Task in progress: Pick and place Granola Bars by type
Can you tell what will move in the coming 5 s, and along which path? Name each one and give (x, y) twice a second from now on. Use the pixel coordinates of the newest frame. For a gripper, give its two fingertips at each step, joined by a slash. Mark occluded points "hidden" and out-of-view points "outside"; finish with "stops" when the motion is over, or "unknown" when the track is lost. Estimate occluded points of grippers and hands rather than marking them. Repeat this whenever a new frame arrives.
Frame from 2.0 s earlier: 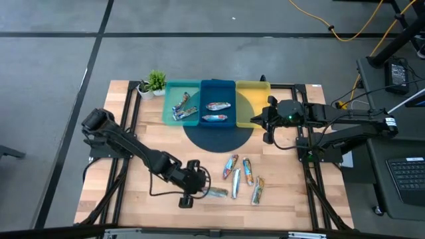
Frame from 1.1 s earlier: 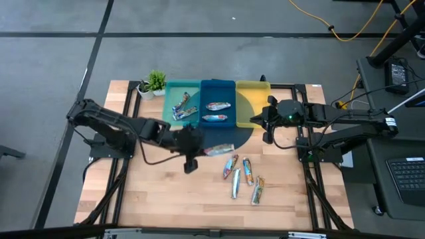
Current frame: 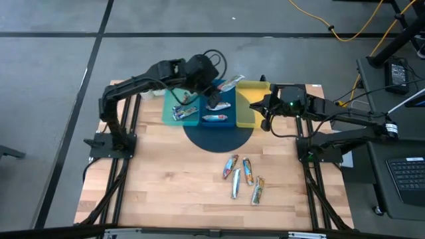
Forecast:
silver and pink granola bar: (230, 84) (226, 74) (220, 68) (219, 76) (221, 88) (219, 93) (219, 94) (216, 95) (214, 96) hidden hidden
robot's left gripper: (218, 90)/(218, 90) (213, 78)/(214, 79) (209, 67)/(209, 68) (209, 76)/(210, 77) (213, 88)/(213, 89) (212, 93)/(212, 94) (212, 94)/(212, 94) (211, 91)/(213, 94) (218, 91)/(220, 95) (226, 101)/(227, 106) (228, 135)/(229, 141)

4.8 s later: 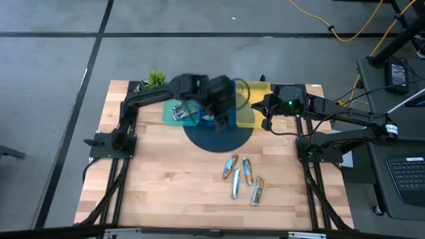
colourful pink granola bar: (230, 166) (230, 166) (230, 166) (230, 166) hidden hidden hidden hidden (228, 155) (228, 150) (221, 125)
robot's left gripper: (229, 118)/(230, 124) (226, 146)/(229, 153) (212, 153)/(215, 160) (219, 166)/(220, 172) (231, 162)/(233, 169) (232, 164)/(236, 172) (233, 163)/(235, 168) (235, 165)/(235, 166) (230, 156)/(230, 157) (228, 156)/(228, 157) (221, 129)/(221, 129)
robot's right gripper: (251, 107)/(252, 105) (246, 116)/(246, 114) (248, 116)/(247, 114) (251, 120)/(251, 119) (252, 123)/(252, 122) (253, 125)/(253, 125) stops

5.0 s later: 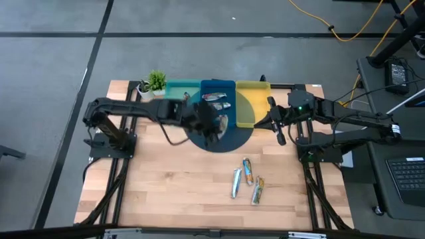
colourful pink granola bar: (222, 127) (212, 95) (212, 82) (220, 78) (220, 79) (221, 93) (221, 102) (221, 109) (220, 113) stops
robot's left gripper: (222, 132)/(222, 132) (212, 93)/(212, 93) (210, 82)/(211, 82) (223, 77)/(223, 78) (220, 78)/(220, 79) (218, 99)/(219, 99) (220, 108)/(220, 109) stops
robot's right gripper: (254, 127)/(254, 127) (255, 127)/(255, 126) (253, 125)/(253, 124) (253, 123)/(252, 122) (252, 119)/(252, 118) stops

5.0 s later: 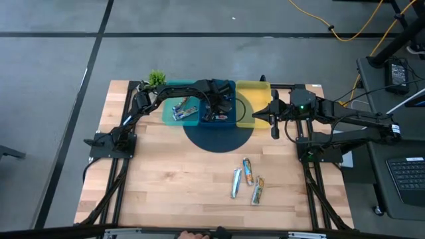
robot's left gripper: (221, 110)/(221, 111) (221, 109)/(220, 112) (221, 108)/(219, 112) (221, 111)/(221, 112) (221, 114)/(221, 114) (225, 107)/(225, 107) (223, 111)/(223, 111) (221, 109)/(220, 113) (229, 107)/(228, 108) (227, 104)/(227, 104) (200, 113)/(200, 114)

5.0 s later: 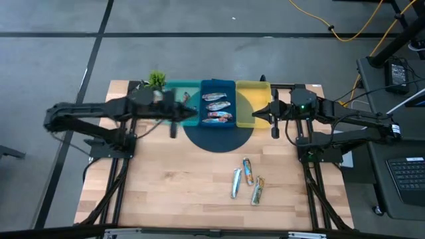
robot's left gripper: (200, 113)/(200, 114) (166, 112)/(166, 112) (168, 124)/(168, 124) (168, 134)/(168, 134) stops
robot's right gripper: (252, 115)/(252, 114) (252, 111)/(252, 110) (252, 110)/(252, 109) (253, 106)/(254, 105) (253, 106)/(254, 105) (252, 107)/(253, 106) (241, 115)/(241, 104) (239, 145)/(242, 137) (248, 152)/(255, 148) (247, 160)/(255, 154) (244, 164)/(253, 159)

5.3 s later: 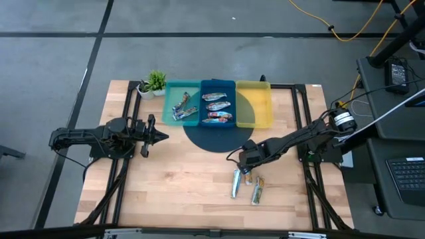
orange and blue granola bar: (248, 171) (249, 175) (248, 175) (248, 165) (253, 142) (259, 120) (260, 106) (259, 98) (258, 95) (259, 100) (260, 103)
robot's right gripper: (244, 165)/(251, 160) (245, 168)/(245, 167) (243, 167)/(243, 167) (244, 155)/(244, 154) (253, 136)/(253, 136) (254, 113)/(255, 113) (261, 91)/(262, 91) (256, 82)/(257, 82) (256, 90)/(257, 89) (257, 93)/(257, 93) (259, 99)/(259, 98)

